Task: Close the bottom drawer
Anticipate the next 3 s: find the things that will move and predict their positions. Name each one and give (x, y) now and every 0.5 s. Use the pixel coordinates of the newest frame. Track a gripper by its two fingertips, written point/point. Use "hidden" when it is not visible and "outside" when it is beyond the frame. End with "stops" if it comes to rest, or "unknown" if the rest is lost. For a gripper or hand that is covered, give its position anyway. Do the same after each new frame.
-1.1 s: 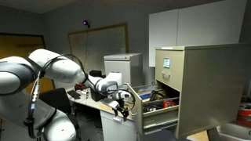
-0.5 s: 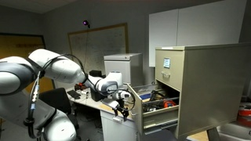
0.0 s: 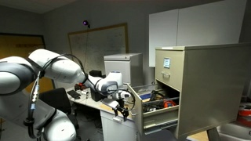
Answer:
beige filing cabinet drawer: (152, 109) (152, 109) (152, 109) (152, 109) (152, 109) (157, 107) (163, 105)
gripper: (125, 121)/(117, 116) (126, 121)/(118, 117) (127, 113)/(123, 112) (126, 108)/(125, 108) (129, 96)/(129, 96) (136, 92)/(136, 92) (147, 96)/(147, 96)

